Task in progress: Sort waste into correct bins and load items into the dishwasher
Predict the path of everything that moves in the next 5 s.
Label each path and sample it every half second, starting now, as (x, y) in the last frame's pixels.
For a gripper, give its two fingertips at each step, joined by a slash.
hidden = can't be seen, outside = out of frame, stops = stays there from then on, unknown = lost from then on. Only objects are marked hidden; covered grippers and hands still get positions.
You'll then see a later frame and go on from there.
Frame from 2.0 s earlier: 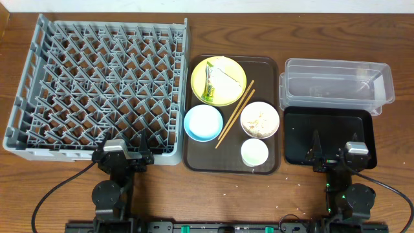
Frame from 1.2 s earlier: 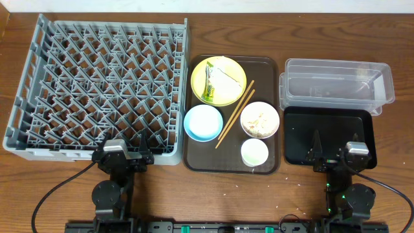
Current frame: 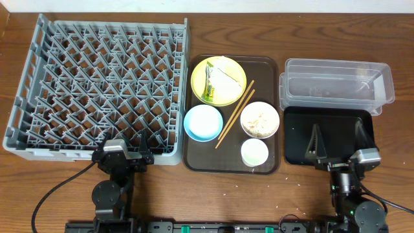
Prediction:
yellow-green snack wrapper: (209, 82) (209, 82) (209, 82) (211, 83) (217, 85) (278, 64) (316, 78) (321, 82) stops
white paper napkin: (224, 79) (224, 79) (224, 79) (224, 80) (226, 82) (290, 65) (325, 85) (330, 91) (328, 92) (328, 92) hidden
pale pink bowl: (259, 120) (259, 120) (259, 120) (259, 120) (259, 120) (259, 120) (259, 120) (259, 120) (259, 120) (264, 118) (285, 111)
right gripper: (316, 124)/(358, 121) (309, 74)/(351, 63) (236, 59)/(254, 69) (211, 72)/(222, 81) (213, 84)/(225, 84) (275, 59)/(286, 62) (320, 72)/(328, 81) (294, 95)/(304, 99) (253, 117)/(265, 114) (243, 128)/(256, 122) (266, 120)/(278, 116)

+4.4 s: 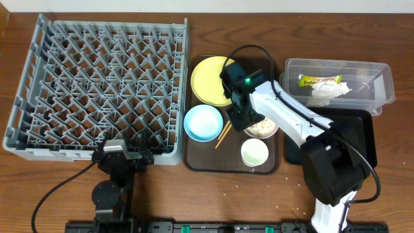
pale pink bowl: (259, 120) (280, 112) (301, 105) (316, 109) (326, 122) (326, 124) (324, 127) (318, 125) (292, 99) (271, 97) (261, 112)
rice and food scraps: (259, 122) hidden hidden hidden (328, 150) (323, 145) stops
right gripper: (238, 129)/(252, 123) (261, 122)/(274, 117) (285, 114)/(296, 111) (305, 115)/(314, 117) (324, 122)/(330, 131) (330, 121)/(335, 133) (332, 122)/(336, 133) (323, 120)/(328, 131) (284, 101)/(292, 114) (256, 104)/(266, 111) (246, 118)/(258, 114)

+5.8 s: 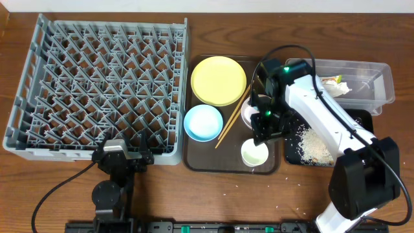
white cup: (254, 152) (254, 150) (239, 133) (219, 111) (199, 90) (195, 100) stops
left gripper: (105, 134)/(144, 133) (104, 134)/(144, 132) (130, 124)/(157, 126) (162, 111)/(174, 118) (193, 98)/(190, 110) (194, 100)/(186, 115) (194, 102)/(186, 116) (194, 101)/(185, 115) stops
right gripper: (256, 142)/(268, 139) (261, 149)/(270, 146) (247, 128)/(255, 130) (231, 103)/(236, 110) (214, 77)/(218, 91) (208, 86)/(213, 101) (208, 86)/(213, 101) (207, 85)/(213, 101) (206, 85)/(211, 100) (204, 84)/(210, 100) (202, 82)/(211, 101)

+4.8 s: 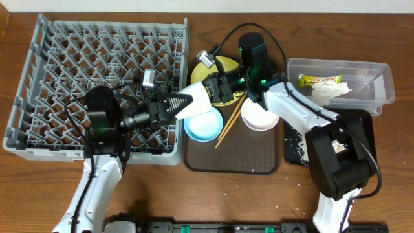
white cup: (192, 100) (192, 100) (167, 86) (156, 87) (154, 102) (156, 116) (161, 122) (163, 125) stops
left gripper: (193, 98)/(184, 113) (193, 98)/(184, 113) (166, 83)/(160, 101) (158, 82)/(153, 99) (157, 93)/(157, 113) (167, 110)/(146, 117) (175, 117)/(149, 120) (196, 92)/(184, 108) (237, 80)/(233, 103) (257, 108)/(245, 115) (258, 109)/(245, 115)
right gripper: (204, 84)/(210, 100) (201, 78)/(213, 104) (224, 62)/(226, 69) (244, 47)/(250, 61) (260, 41)/(268, 60) (262, 44)/(270, 63) (260, 47)/(269, 65) (259, 48)/(268, 66) (278, 43)/(285, 60) (319, 37)/(324, 52) (319, 37)/(323, 53)

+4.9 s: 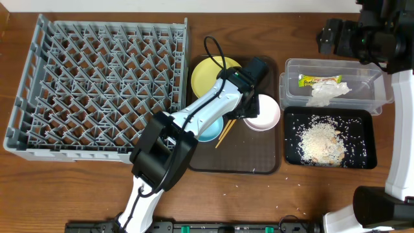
pale pink bowl: (260, 113) (262, 112) (263, 105) (236, 90) (174, 78) (128, 69) (143, 71) (151, 74) (158, 76) (166, 79) (168, 92)
left gripper: (257, 109)/(245, 115) (258, 111)/(247, 116) (256, 107)/(246, 111) (227, 93)/(221, 98) (165, 80)/(165, 88) (118, 69)/(124, 80) (132, 72)/(138, 83) (140, 75)/(146, 86) (147, 79)/(153, 89) (159, 83)/(163, 93) (179, 91)/(177, 102)

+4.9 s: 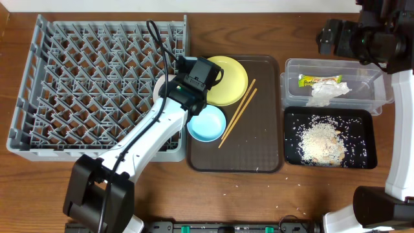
light blue bowl: (206, 123) (206, 123) (206, 123) (209, 126) (216, 132) (223, 138) (221, 132) (216, 101) (201, 75) (174, 56) (146, 37)
wooden chopstick: (237, 118) (237, 118) (237, 118) (237, 118) (244, 119) (251, 121) stops
left gripper: (168, 84)/(172, 98) (222, 119)/(199, 117) (226, 131)/(212, 129) (228, 141)/(216, 137) (223, 130)/(209, 126) (216, 121)/(202, 117) (215, 130)/(206, 127) (209, 109)/(199, 109) (193, 86)/(186, 91) (163, 63)/(163, 70) (134, 39)/(140, 49)

